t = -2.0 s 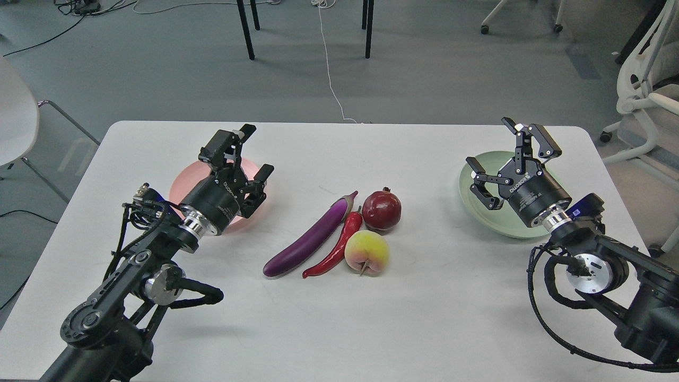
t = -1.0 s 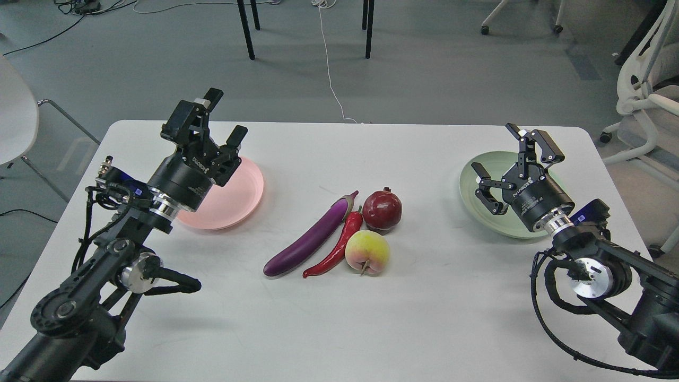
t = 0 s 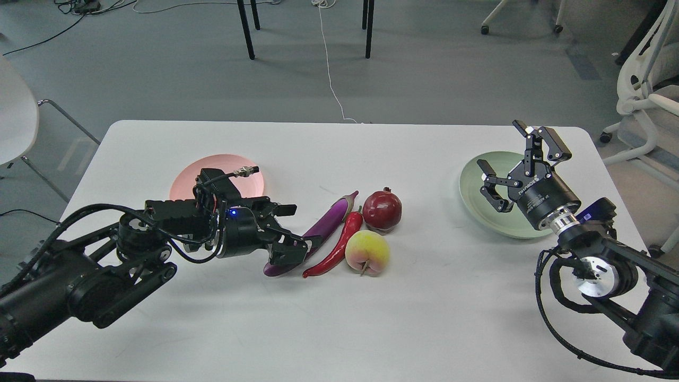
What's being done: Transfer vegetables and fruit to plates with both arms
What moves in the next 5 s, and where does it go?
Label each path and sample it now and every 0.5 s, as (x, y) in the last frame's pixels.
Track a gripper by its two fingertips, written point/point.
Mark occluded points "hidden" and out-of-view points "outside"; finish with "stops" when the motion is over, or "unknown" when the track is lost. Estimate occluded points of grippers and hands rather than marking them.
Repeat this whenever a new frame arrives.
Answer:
purple eggplant: (312, 237) (312, 237) (312, 236) (303, 219) (276, 172) (219, 174) (213, 194) (206, 195) stops
robot's left gripper: (326, 245)/(302, 219) (323, 254)/(299, 230) (324, 249)/(312, 238) (317, 242)/(313, 238) (287, 183)/(281, 178) (220, 188)/(210, 181) (214, 203)/(186, 185) (262, 195)/(237, 167) (341, 279)/(323, 246) (346, 274)/(325, 248) (343, 272)/(323, 248)
robot's right gripper: (517, 125)/(483, 160) (521, 128)/(486, 164) (522, 128)/(487, 163) (522, 128)/(487, 163) (525, 126)/(489, 161) (531, 128)/(495, 164) (533, 131)/(496, 167) (532, 133)/(496, 168) (534, 132)/(497, 167) stops

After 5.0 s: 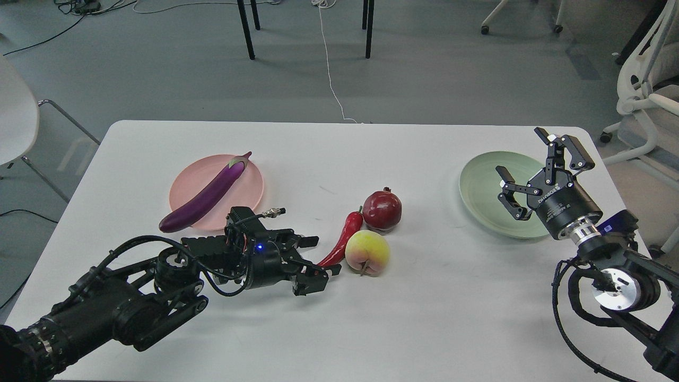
red chili pepper: (338, 246) (338, 246) (338, 246) (336, 238) (313, 220) (286, 199) (251, 189) (243, 194) (243, 200) (241, 200) (238, 200)
robot's left gripper: (343, 272)/(323, 248) (341, 274)/(322, 248) (341, 274)/(325, 250) (332, 261)/(329, 257) (329, 255)/(327, 252) (288, 219)/(285, 216) (251, 202)/(247, 198) (246, 217)/(235, 206) (248, 222)/(222, 196) (318, 174)/(291, 150) (219, 55)/(231, 91)
robot's right gripper: (539, 132)/(502, 167) (539, 132)/(502, 167) (543, 130)/(505, 165) (545, 129)/(507, 164) (546, 129)/(508, 164) (546, 129)/(508, 163) (546, 130)/(507, 164) (542, 131)/(504, 165) (542, 130)/(503, 165) (541, 114)/(505, 152) (437, 104)/(447, 131)

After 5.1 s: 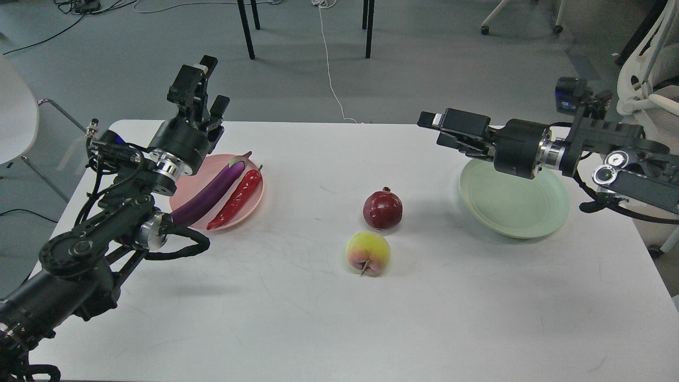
yellow-pink peach: (368, 253) (368, 253) (367, 246) (364, 224) (360, 203) (399, 169) (491, 175) (520, 189) (512, 195) stops
robot's left gripper: (216, 59)/(232, 97) (224, 76)/(247, 115) (214, 70)/(241, 109) (203, 72)/(232, 110) (202, 71)/(232, 109) (210, 74)/(239, 112) (212, 75)/(242, 113) stops
robot's right gripper: (419, 127)/(438, 144) (382, 240)/(404, 213) (360, 257)/(380, 226) (355, 270)/(373, 239) (358, 256)/(364, 246) (428, 116)/(437, 106) (526, 159)/(538, 152) (510, 195)/(526, 183) (499, 182)/(529, 159) (417, 161)/(441, 129) (377, 217)/(397, 186)

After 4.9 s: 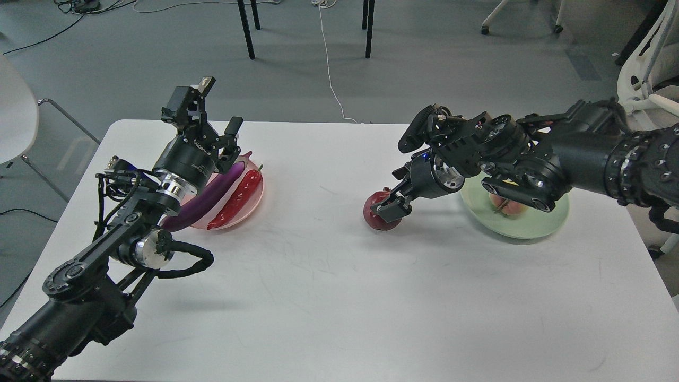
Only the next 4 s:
dark red pomegranate: (383, 210) (383, 208) (393, 160) (517, 126) (554, 147) (547, 165) (550, 186) hidden hidden
robot's left gripper: (215, 78)/(245, 115) (214, 77)/(243, 114) (211, 76)/(241, 114) (212, 74)/(242, 112) (217, 77)/(247, 115) (216, 77)/(246, 115) (216, 76)/(246, 114) (221, 77)/(252, 115) (237, 106)/(264, 142)
robot's right gripper: (379, 212)/(399, 181) (386, 223)/(396, 205) (389, 189)/(398, 173) (528, 119)/(544, 105) (556, 169)/(576, 157) (543, 181)/(573, 163) (541, 173)/(575, 152) (534, 55)/(560, 71) (501, 97)/(480, 136)

